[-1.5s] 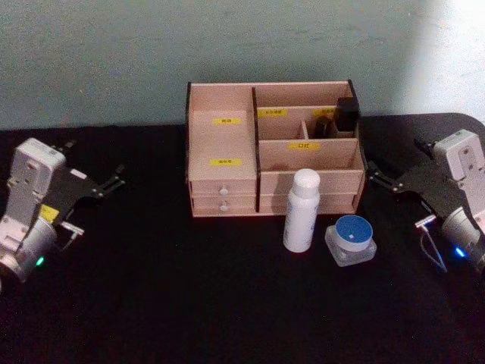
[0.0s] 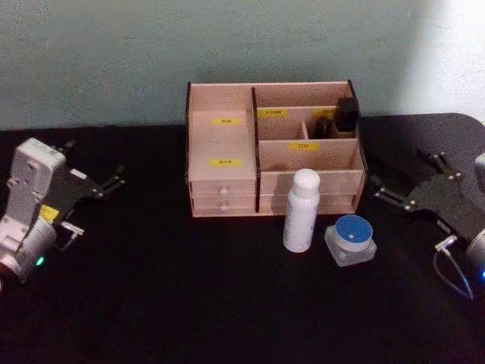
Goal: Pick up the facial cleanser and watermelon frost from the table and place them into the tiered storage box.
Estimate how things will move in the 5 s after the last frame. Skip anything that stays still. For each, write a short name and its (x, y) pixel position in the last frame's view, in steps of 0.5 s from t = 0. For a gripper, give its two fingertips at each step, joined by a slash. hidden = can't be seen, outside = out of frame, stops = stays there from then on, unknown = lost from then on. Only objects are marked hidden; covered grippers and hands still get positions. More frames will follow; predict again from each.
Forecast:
white facial cleanser bottle: (302, 211) (302, 211) (302, 211) (302, 211) (302, 211) (302, 211) (302, 210) (304, 202) (307, 171) (309, 140) (309, 113)
robot's right gripper: (376, 177)/(420, 149) (340, 213)/(378, 178) (313, 224)/(349, 190) (296, 220)/(330, 188) (286, 215)/(319, 185) (286, 214)/(320, 184) (289, 210)/(315, 187) (292, 207)/(312, 189) (288, 208)/(307, 189) (294, 154)/(315, 136) (299, 106)/(323, 90)

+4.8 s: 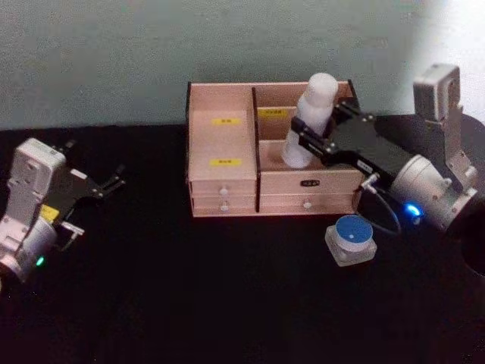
white facial cleanser bottle: (310, 121) (307, 101) (299, 97) (291, 104) (287, 110) (287, 114) (286, 116) stops
robot's right gripper: (297, 121)/(321, 104) (298, 92)/(322, 78) (286, 91)/(309, 78) (278, 97)/(300, 84) (276, 107)/(297, 94) (277, 108)/(299, 96) (273, 111)/(303, 93) (273, 108)/(309, 87) (301, 114)/(339, 90) (337, 155)/(375, 127) (352, 212)/(388, 186)

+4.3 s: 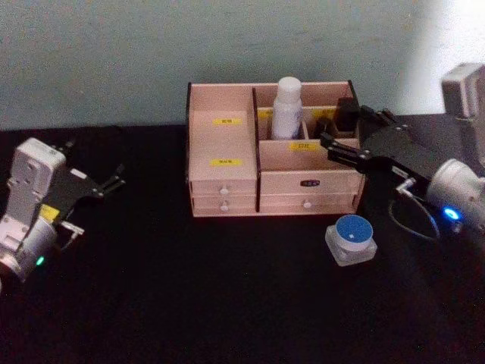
cream jar with blue lid: (351, 240) (351, 240) (351, 240) (351, 240) (351, 240) (351, 240) (351, 240) (351, 240) (351, 240) (344, 239) (328, 233)
robot's right gripper: (325, 136)/(364, 110) (349, 195)/(386, 168) (351, 225)/(387, 199) (348, 236)/(382, 211) (343, 244)/(376, 219) (342, 243)/(375, 219) (341, 243)/(373, 219) (341, 243)/(374, 219) (345, 239)/(368, 221) (343, 241)/(366, 223) (328, 234)/(349, 213)

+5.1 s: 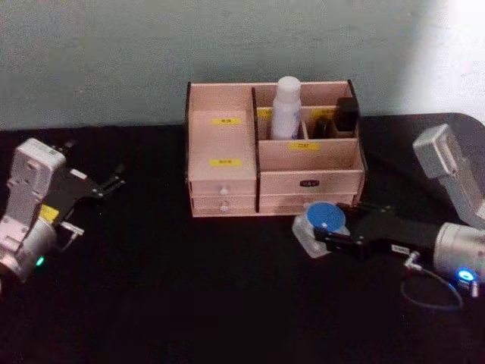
cream jar with blue lid: (321, 229) (280, 190) (251, 157) (242, 149) (233, 140) (232, 142) stops
robot's right gripper: (320, 230)/(339, 208) (279, 189)/(299, 168) (248, 156)/(270, 137) (235, 141)/(257, 124) (228, 136)/(250, 120) (225, 135)/(247, 120) (224, 137)/(245, 122) (224, 137)/(246, 122) (220, 140)/(251, 119) (226, 129)/(258, 106) (284, 144)/(318, 119)

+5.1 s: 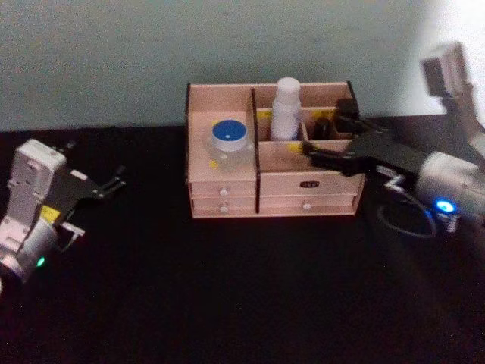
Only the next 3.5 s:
robot's right gripper: (301, 144)/(336, 119) (424, 104)/(478, 93) (412, 176)/(462, 169) (411, 180)/(460, 173) stops

